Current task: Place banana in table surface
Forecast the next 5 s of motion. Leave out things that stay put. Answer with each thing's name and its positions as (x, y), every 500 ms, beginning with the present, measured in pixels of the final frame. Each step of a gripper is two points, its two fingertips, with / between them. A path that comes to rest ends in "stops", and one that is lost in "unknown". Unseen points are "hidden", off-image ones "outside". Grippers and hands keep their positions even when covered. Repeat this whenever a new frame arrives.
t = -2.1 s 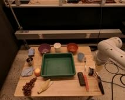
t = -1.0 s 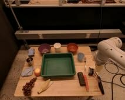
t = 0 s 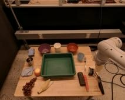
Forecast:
robot's right gripper: (96, 71)/(93, 60) (96, 71)/(93, 60) (90, 72)/(84, 61) (78, 80)/(69, 69) (67, 93)/(55, 82) (66, 93)/(55, 83) (62, 89)/(50, 81) (47, 87)/(34, 82) (42, 89)/(30, 85) (46, 89)/(34, 86) (46, 91)/(35, 87)

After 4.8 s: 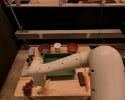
partly peeled banana: (45, 86) (45, 86) (45, 86) (45, 86) (44, 86) (43, 79) (43, 73) (53, 72) (58, 76) (59, 80) (59, 82)
robot's right gripper: (46, 90)/(35, 87) (47, 91)/(36, 87) (47, 91)/(37, 87) (47, 92)/(37, 88) (45, 91)/(39, 89) (38, 86)/(37, 86) (39, 75)/(38, 75) (49, 72)/(48, 71) (54, 80)/(53, 79) (54, 81)/(53, 81) (55, 84)/(54, 83)

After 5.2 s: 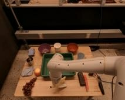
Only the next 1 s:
partly peeled banana: (60, 84) (60, 85) (61, 87)
robot's right gripper: (55, 86)/(53, 83) (59, 91)/(52, 81) (59, 92)/(51, 81)

